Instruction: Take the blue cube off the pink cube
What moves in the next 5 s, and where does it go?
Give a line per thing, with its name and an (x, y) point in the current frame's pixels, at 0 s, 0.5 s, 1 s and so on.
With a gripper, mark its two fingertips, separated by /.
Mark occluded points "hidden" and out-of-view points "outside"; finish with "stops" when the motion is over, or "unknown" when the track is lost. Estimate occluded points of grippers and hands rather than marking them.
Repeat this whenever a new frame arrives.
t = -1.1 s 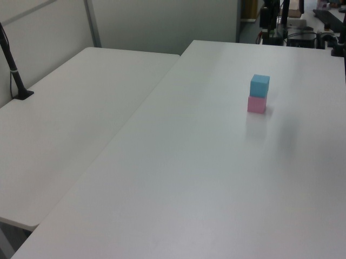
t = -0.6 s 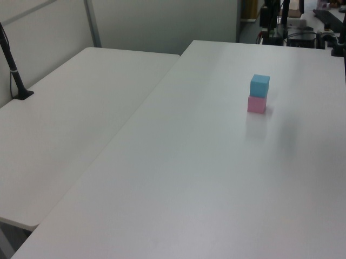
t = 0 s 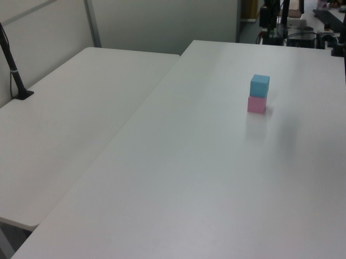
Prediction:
blue cube: (259, 86) (259, 86) (259, 86) (259, 86) (259, 86) (259, 85) (258, 85) (252, 93) (248, 133) (247, 150) (247, 152)
gripper: (273, 28)/(266, 38) (274, 26)/(267, 36) (275, 25)/(267, 35) (271, 25)/(264, 35) (259, 50)/(252, 62) (268, 71)/(264, 85) (266, 83)/(263, 93) (260, 82)/(258, 90) (254, 131)/(255, 142) (252, 148)/(253, 162) (252, 99)/(249, 115)

